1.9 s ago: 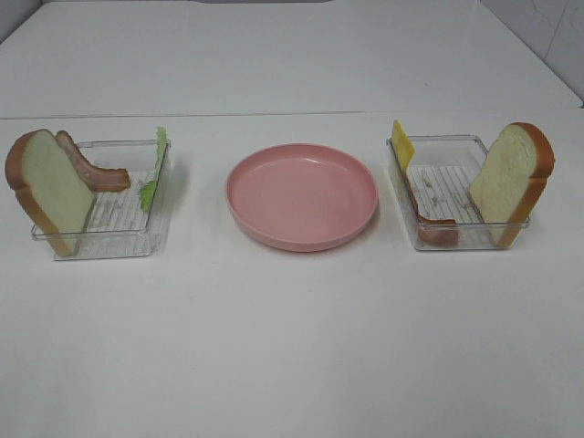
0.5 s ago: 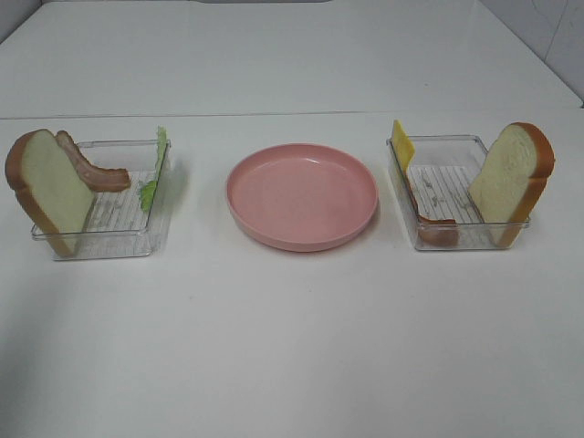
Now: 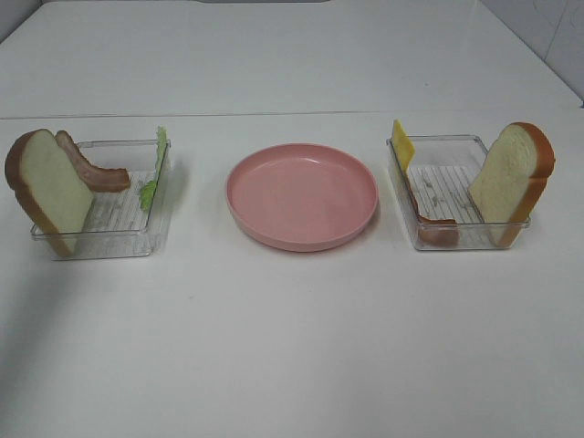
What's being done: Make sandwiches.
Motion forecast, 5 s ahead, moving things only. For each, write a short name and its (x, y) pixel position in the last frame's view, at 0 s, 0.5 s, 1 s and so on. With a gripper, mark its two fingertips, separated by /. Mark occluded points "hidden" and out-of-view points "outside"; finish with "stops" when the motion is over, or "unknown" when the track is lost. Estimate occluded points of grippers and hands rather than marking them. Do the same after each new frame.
white bread slice: (50, 192) (50, 192) (50, 192) (50, 192) (50, 193) (44, 163) (35, 111) (198, 83) (299, 144) (315, 177) (322, 182)
left gripper: outside (0, 139)/(32, 145) (0, 166)/(67, 174) (11, 176)/(63, 186) (18, 176)/(50, 187) (15, 146)/(42, 157) (7, 95)/(30, 106) (171, 65)/(192, 69) (276, 133)/(296, 138) (293, 165)/(312, 168) (296, 171)/(322, 171)

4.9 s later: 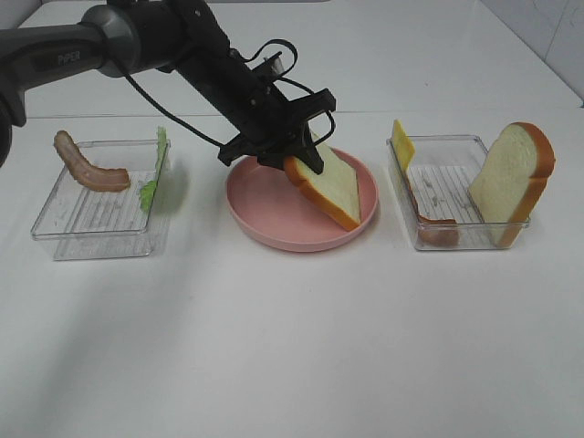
white bread slice: (324, 182) (311, 184) (300, 194) stops
green lettuce leaf: (155, 171) (155, 171) (155, 171) (155, 171) (155, 171) (155, 171) (155, 171) (157, 171) (163, 158) (185, 126) (272, 115)
left gripper: (299, 171)/(320, 173) (272, 175)/(337, 154) (247, 131)/(318, 115) (163, 80)/(243, 75) (104, 76)/(187, 82) (108, 130)/(186, 137) (128, 161)/(195, 166) (150, 165)/(185, 168) (167, 150)/(178, 153) (187, 117)/(195, 120) (269, 102)/(276, 105)

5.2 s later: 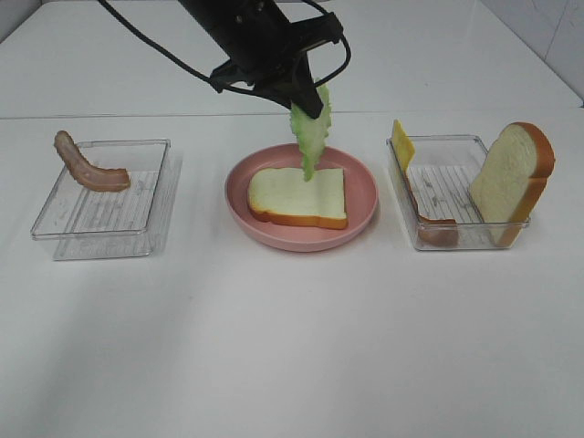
green lettuce leaf: (310, 129) (356, 154) (345, 164) (329, 172) (321, 177) (316, 181) (310, 186) stops
left gripper: (309, 115)/(316, 119) (352, 140)/(359, 143) (338, 149)/(345, 153) (320, 158)/(327, 162) (311, 161)/(318, 165) (304, 163)/(311, 167) (245, 147)/(306, 156) (181, 84)/(255, 90) (31, 81)/(115, 79) (31, 120)/(111, 119) (31, 155)/(107, 155)

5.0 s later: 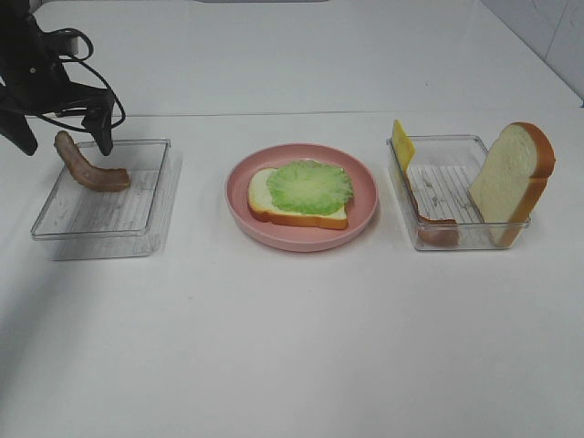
bacon strip: (89, 169) (89, 169) (89, 169) (90, 170) (71, 127) (114, 56) (230, 26) (307, 94) (334, 139) (336, 168) (316, 178)
left gripper: (31, 155)/(107, 155) (42, 157)/(98, 158) (60, 155)/(84, 157) (65, 155)/(76, 157) (53, 106)/(61, 109) (86, 33)/(93, 36) outside (308, 86)/(316, 89) (322, 117)/(330, 119) (324, 146)/(332, 148) (293, 158)/(301, 160)

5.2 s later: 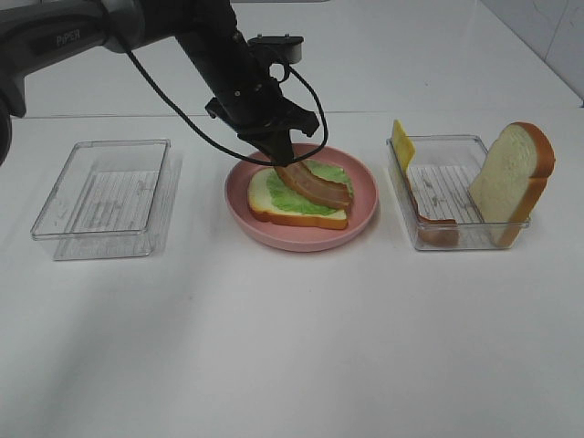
left gripper: (280, 163)/(288, 165) (278, 162)/(291, 165) (201, 120)/(269, 137) (97, 70)/(160, 82) (0, 50)/(25, 53) (0, 47)/(2, 48) outside outside outside outside outside

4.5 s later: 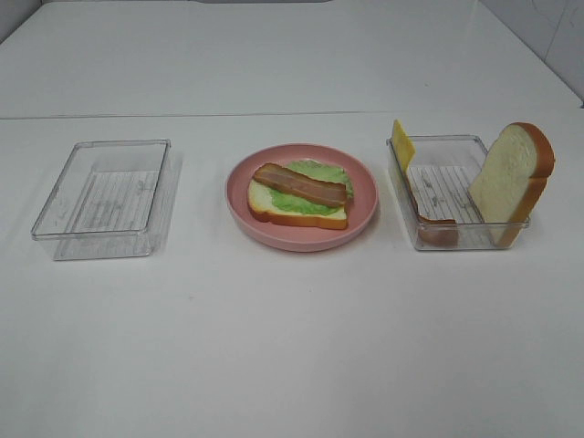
right gripper: outside outside outside (488, 136)/(574, 141) (380, 143)/(467, 147) (363, 176)/(441, 175) (368, 203)/(438, 196) (380, 202)/(430, 196) (388, 201)/(423, 196) (401, 201)/(416, 198) (407, 194)/(415, 192)

